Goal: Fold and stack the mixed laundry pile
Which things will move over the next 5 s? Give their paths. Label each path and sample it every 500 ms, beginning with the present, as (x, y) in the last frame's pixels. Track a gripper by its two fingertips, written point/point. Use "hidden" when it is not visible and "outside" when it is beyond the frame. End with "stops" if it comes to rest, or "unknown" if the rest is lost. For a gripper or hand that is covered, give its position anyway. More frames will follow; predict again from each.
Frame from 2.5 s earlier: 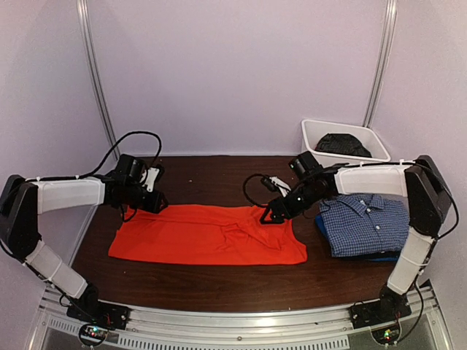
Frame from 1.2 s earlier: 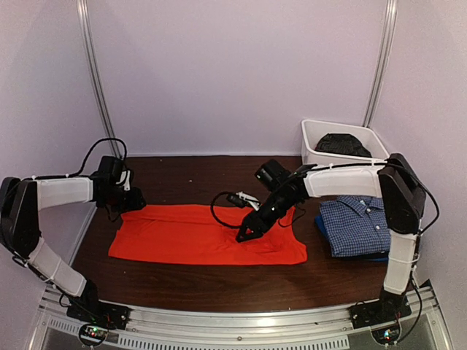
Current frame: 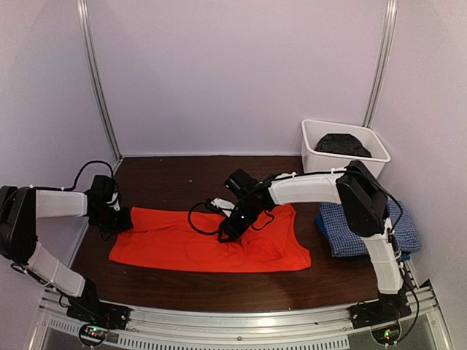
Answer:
red t-shirt: (212, 241) (212, 241) (210, 241) (209, 233) stops
robot's left gripper: (126, 228)/(133, 226) (131, 200)/(140, 197) (134, 216)/(139, 214) (141, 202)/(150, 199) (222, 202)/(230, 205) (239, 217)/(242, 220) (227, 231)/(231, 234) (228, 225)/(235, 230) (233, 228)/(238, 231) (236, 228)/(236, 228) (232, 225)/(232, 225)
robot's right gripper: (220, 240)/(226, 234) (251, 209)/(259, 205) (270, 220)/(277, 218) (268, 202)/(276, 201) (283, 215)/(289, 217) (275, 217)/(280, 219) (269, 237)/(277, 234) (271, 239)/(279, 236) (275, 241)/(276, 240) (274, 236)/(274, 236) (272, 241)/(272, 241)

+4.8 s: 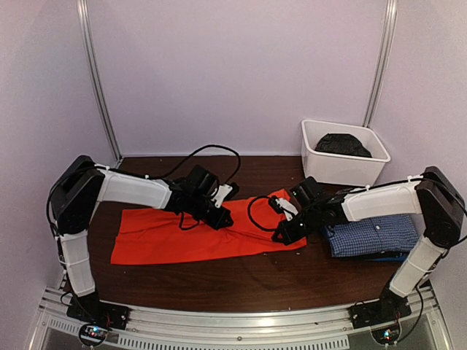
red t-shirt: (209, 231) (209, 231) (209, 231) (209, 231) (206, 227) (206, 226) (202, 227) (211, 233) (220, 239) stops
robot's left gripper: (232, 224)/(232, 224) (220, 218)/(227, 222) (189, 197)/(196, 199) (162, 215)/(170, 215) (155, 215)/(165, 216) (173, 210)/(182, 212) (169, 222)/(177, 224) (196, 242)/(204, 246) (191, 234)/(199, 238) (188, 248)/(195, 252) (234, 211)/(242, 214)
robot's right gripper: (272, 240)/(272, 240) (270, 221)/(280, 218) (268, 186)/(276, 186) (276, 201)/(285, 199) (262, 182)/(271, 180) (256, 185)/(264, 183) (259, 215)/(266, 212) (248, 184)/(255, 180) (248, 177)/(258, 173) (249, 202)/(256, 200) (256, 199)/(263, 199)

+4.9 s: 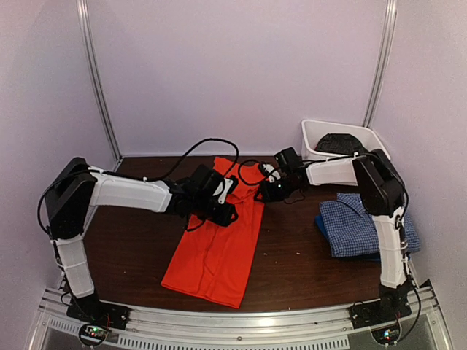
red t-shirt: (221, 236) (221, 236) (221, 236) (221, 236) (221, 236) (223, 233) (228, 227) (240, 221) (242, 222) (242, 222) (242, 228)
robot's left gripper: (229, 215)/(237, 218) (234, 206)/(240, 207) (241, 208)/(246, 208) (238, 208)/(243, 209) (241, 209)/(241, 209) (234, 208)/(235, 208) (213, 209)/(220, 210) (212, 243)/(218, 246) (192, 260)/(201, 263) (202, 276)/(210, 278) (211, 277)/(213, 278)
robot's right gripper: (255, 199)/(261, 198) (255, 199)/(260, 200) (255, 210)/(257, 210) (255, 209)/(257, 210) (256, 209)/(256, 209) (256, 209)/(257, 209) (255, 197)/(256, 197) (262, 198)/(268, 199) (281, 238)/(286, 239) (284, 271)/(290, 271) (276, 276)/(278, 276)

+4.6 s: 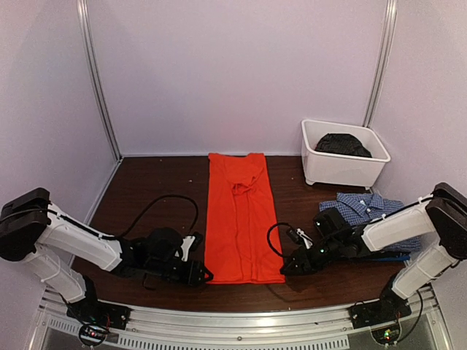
red t-shirt: (242, 222) (243, 230) (243, 233) (242, 216) (240, 206) (240, 203) stops
robot's left gripper: (205, 276)/(213, 277) (213, 281)/(213, 281) (221, 283)/(221, 283) (218, 231)/(218, 231) (213, 201)/(213, 201) (211, 202)/(211, 202) (210, 193)/(216, 194) (202, 191)/(211, 191) (205, 198)/(214, 198) (208, 197)/(217, 197) (211, 192)/(218, 191)
robot's right gripper: (280, 273)/(285, 273) (277, 278)/(277, 278) (276, 276)/(276, 276) (267, 226)/(267, 226) (263, 195)/(263, 195) (264, 200)/(264, 200) (267, 186)/(273, 186) (266, 192)/(273, 192) (263, 196)/(270, 197) (265, 198)/(266, 198) (265, 197)/(265, 197)

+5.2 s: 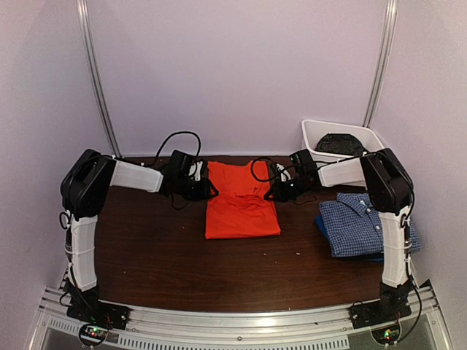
robot's left gripper: (212, 195)/(218, 194) (215, 194)/(215, 194) (215, 189)/(215, 189) (207, 193)/(215, 193) (225, 192)/(231, 194) (228, 194)/(234, 195) (214, 182)/(221, 182) (221, 182)/(226, 183) (219, 195)/(224, 194) (210, 194)/(217, 194) (233, 226)/(239, 227)
robot's right gripper: (265, 197)/(265, 197) (267, 190)/(267, 190) (271, 187)/(271, 187) (270, 187)/(278, 189) (260, 191)/(264, 191) (252, 193)/(256, 194) (257, 184)/(263, 184) (246, 178)/(250, 178) (246, 193)/(250, 194) (258, 193)/(263, 196) (261, 224)/(265, 226)

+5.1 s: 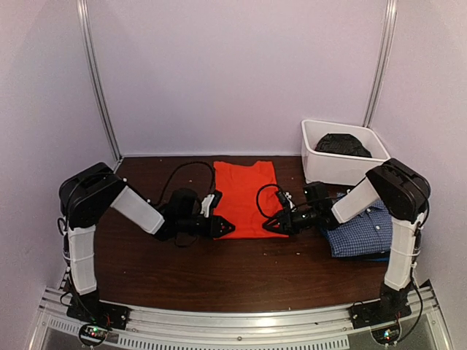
red t-shirt: (248, 201) (248, 209) (247, 216) (247, 226) (246, 243) (245, 249) (245, 246) (245, 243) (244, 263) (243, 277) (242, 270)
robot's left gripper: (228, 228)/(234, 229) (213, 234)/(223, 242) (225, 251)/(227, 265) (238, 252)/(238, 253) (235, 282)/(235, 282) (243, 271)/(243, 271) (242, 230)/(242, 230) (244, 233)/(244, 233) (242, 276)/(242, 276) (237, 269)/(237, 269) (238, 247)/(238, 247)
robot's right gripper: (263, 227)/(267, 229) (266, 236)/(271, 237) (253, 207)/(258, 208) (247, 214)/(252, 214) (246, 236)/(251, 235) (250, 184)/(257, 184) (249, 206)/(255, 205) (246, 210)/(250, 209) (245, 222)/(250, 221) (245, 236)/(246, 236) (244, 246)/(245, 246)

